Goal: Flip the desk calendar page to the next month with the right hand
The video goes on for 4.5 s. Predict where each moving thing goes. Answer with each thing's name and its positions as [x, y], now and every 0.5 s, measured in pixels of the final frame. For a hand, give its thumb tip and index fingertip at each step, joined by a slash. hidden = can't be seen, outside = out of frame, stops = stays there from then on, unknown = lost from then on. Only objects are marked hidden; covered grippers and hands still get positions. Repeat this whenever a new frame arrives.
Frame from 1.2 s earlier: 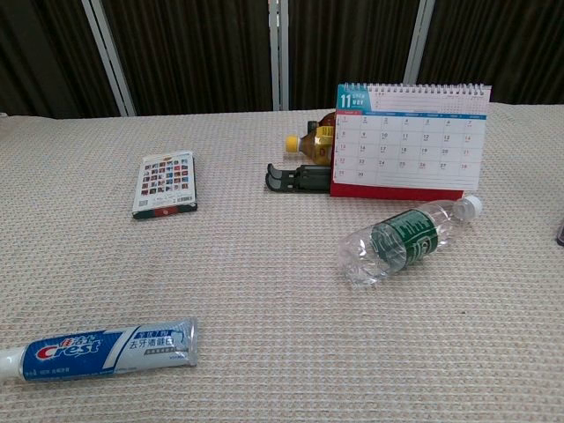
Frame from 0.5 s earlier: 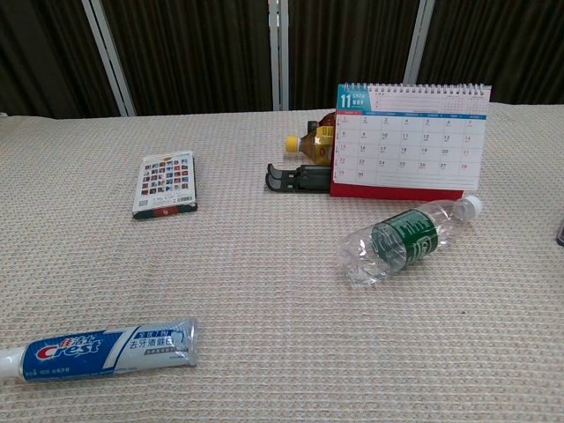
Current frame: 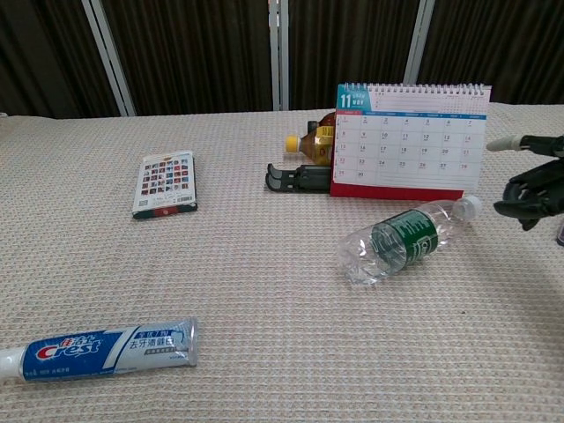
spiral desk calendar with red base: [409, 142] [409, 142] [406, 140] [394, 135] [376, 131] [374, 126] [377, 123] [377, 129] [376, 138] [376, 138]
clear water bottle with green label: [405, 240] [400, 235] [383, 224] [365, 212] [358, 209] stops
black phone holder clamp: [308, 178] [308, 178] [307, 179] [300, 179] [284, 175] [279, 174] stops
right robot hand: [495, 206]/[487, 146] [438, 209]/[443, 167] [419, 204]/[428, 164] [389, 191]/[401, 150] [354, 160]/[366, 117] [376, 72]/[374, 41] [396, 48]/[392, 9] [409, 94]/[407, 36] [468, 121]/[450, 46] [519, 114]/[491, 19]

